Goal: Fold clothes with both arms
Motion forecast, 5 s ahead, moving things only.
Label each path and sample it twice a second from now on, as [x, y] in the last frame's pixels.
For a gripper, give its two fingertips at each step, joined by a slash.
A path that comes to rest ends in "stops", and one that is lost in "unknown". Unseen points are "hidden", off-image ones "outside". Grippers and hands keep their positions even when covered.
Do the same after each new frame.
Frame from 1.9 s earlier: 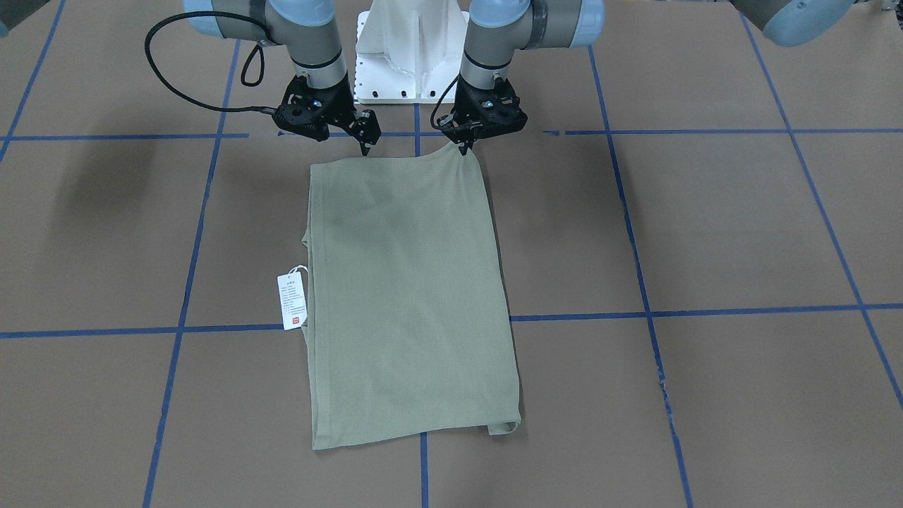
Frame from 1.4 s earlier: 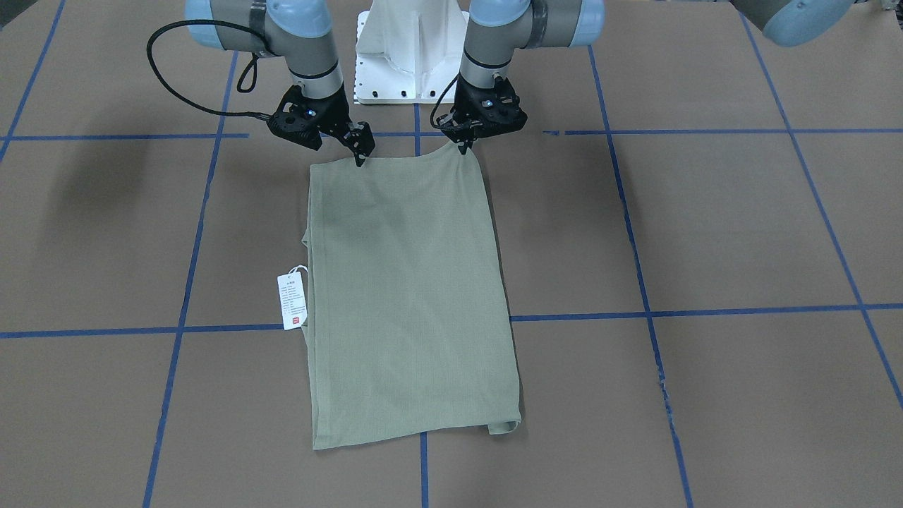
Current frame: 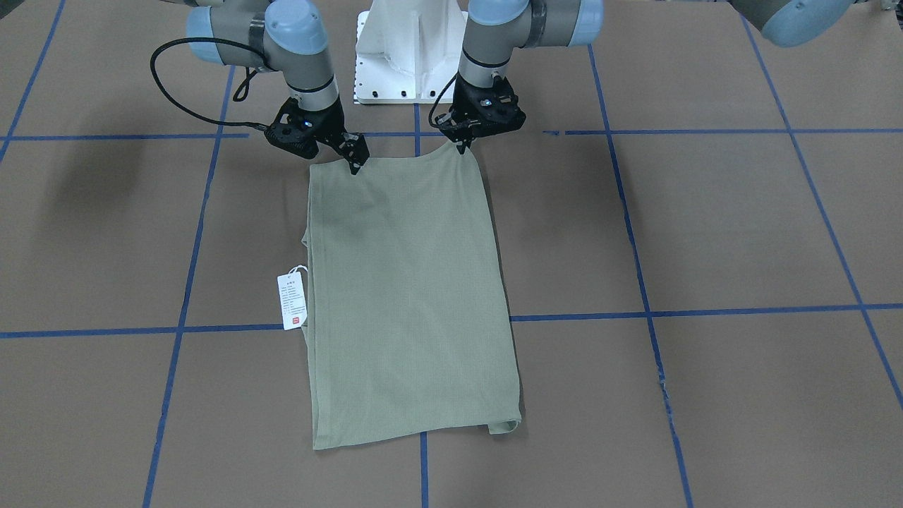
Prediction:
olive green garment with tag: [408, 296] [408, 296] [408, 292] [408, 287] [408, 271] [410, 242] [411, 226] [414, 250] [415, 262] [416, 272] [416, 278]
robot's left gripper: [463, 151]/[461, 151] [463, 151]/[461, 151] [464, 152]/[462, 152] [463, 150]/[462, 150] [461, 120]/[460, 120] [459, 81]/[457, 81] [463, 89]/[462, 89] [480, 148]/[478, 148] [487, 202]/[485, 202] [499, 275]/[495, 276] [591, 347]/[545, 353]
robot's right gripper: [354, 173]/[316, 157] [351, 172]/[323, 161] [344, 167]/[341, 166] [353, 162]/[351, 161] [351, 138]/[349, 138] [350, 90]/[348, 89] [352, 111]/[350, 110] [357, 168]/[354, 167] [365, 236]/[363, 235] [369, 288]/[365, 286] [350, 350]/[314, 333]

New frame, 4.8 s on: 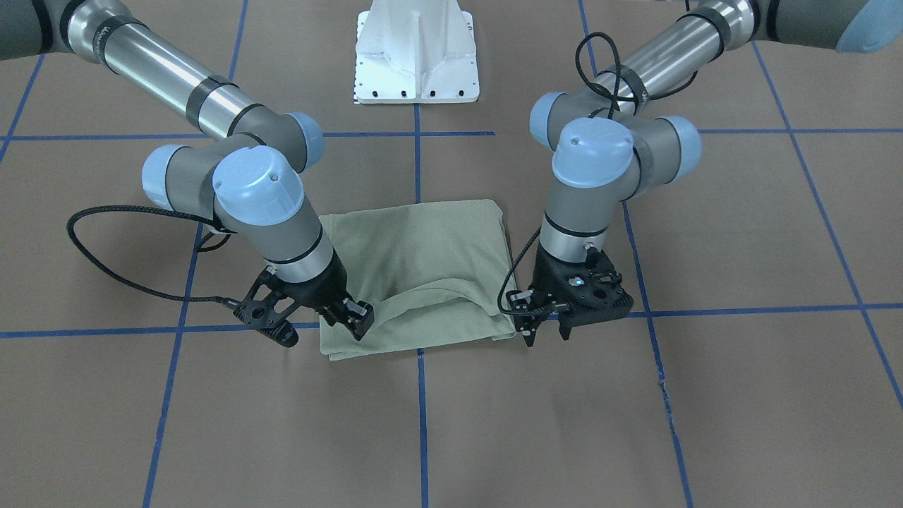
robot's left gripper: [554, 333]/[527, 338] [632, 346]/[574, 349] [784, 303]/[720, 295] outside outside outside outside outside stops
robot's right gripper: [361, 333]/[338, 321] [316, 366]/[268, 345] [116, 364]/[60, 356] outside outside outside outside outside outside outside outside

